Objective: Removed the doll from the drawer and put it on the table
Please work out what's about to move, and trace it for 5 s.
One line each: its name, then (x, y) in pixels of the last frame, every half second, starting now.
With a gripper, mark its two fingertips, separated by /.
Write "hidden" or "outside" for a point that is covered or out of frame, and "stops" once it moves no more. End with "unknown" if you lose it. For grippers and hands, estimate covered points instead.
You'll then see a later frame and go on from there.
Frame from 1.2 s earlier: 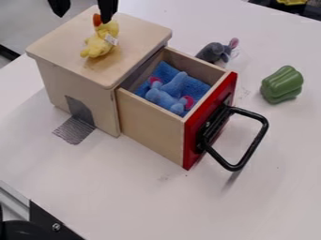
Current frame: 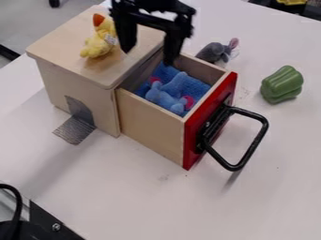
blue plush doll with pink ears: (169, 94) (169, 94) (170, 92) (171, 90) (173, 88) (156, 63) (114, 105) (100, 149) (105, 163) (110, 174) (113, 180)
black robot gripper: (127, 52)/(168, 65) (152, 69)/(191, 85) (161, 73)/(193, 86) (166, 73)/(188, 82) (171, 74)/(184, 78) (156, 49)/(166, 52) (113, 91)/(123, 94) (97, 136)/(106, 140) (88, 142)/(105, 153) (75, 141)/(102, 162) (68, 140)/(100, 168)

